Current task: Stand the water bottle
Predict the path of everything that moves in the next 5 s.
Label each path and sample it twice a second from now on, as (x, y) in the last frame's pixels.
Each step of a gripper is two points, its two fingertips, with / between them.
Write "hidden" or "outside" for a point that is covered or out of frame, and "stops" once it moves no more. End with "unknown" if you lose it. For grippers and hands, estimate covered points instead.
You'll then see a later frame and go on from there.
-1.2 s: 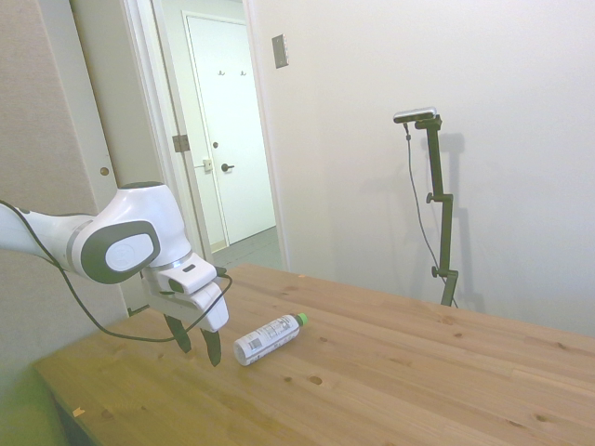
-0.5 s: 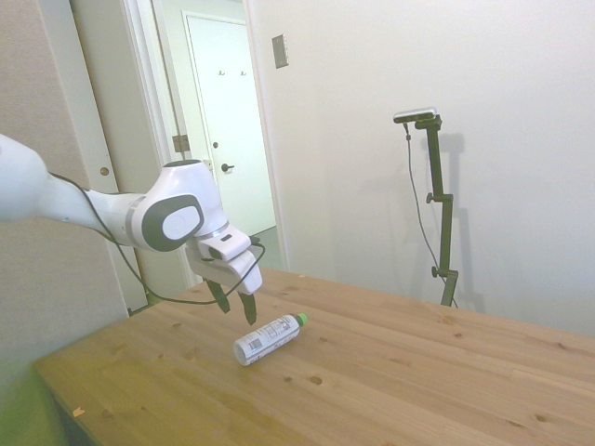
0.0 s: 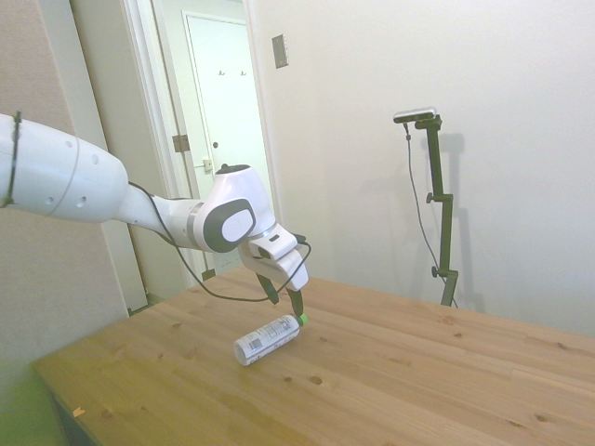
white water bottle with green cap: (270, 338) (270, 338) (270, 338) (270, 338) (270, 339) (271, 334) (269, 314) (273, 299) (280, 304) (287, 305) (288, 305)
gripper: (298, 312)/(277, 301) (315, 318)/(295, 307) (312, 325)/(293, 314) (313, 331)/(293, 320) (309, 329)/(298, 323) (307, 323)/(301, 320) (291, 279)/(284, 277) (285, 266)/(279, 265) (289, 268)/(283, 266) stops

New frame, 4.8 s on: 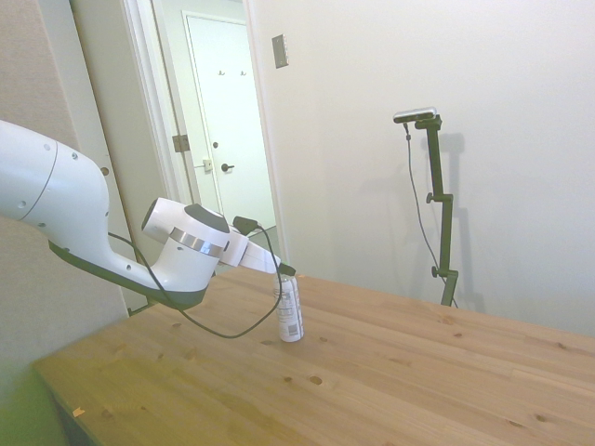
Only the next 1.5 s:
gripper: (291, 271)/(285, 269) (291, 272)/(286, 269) (297, 269)/(286, 263) (276, 246)/(257, 238)

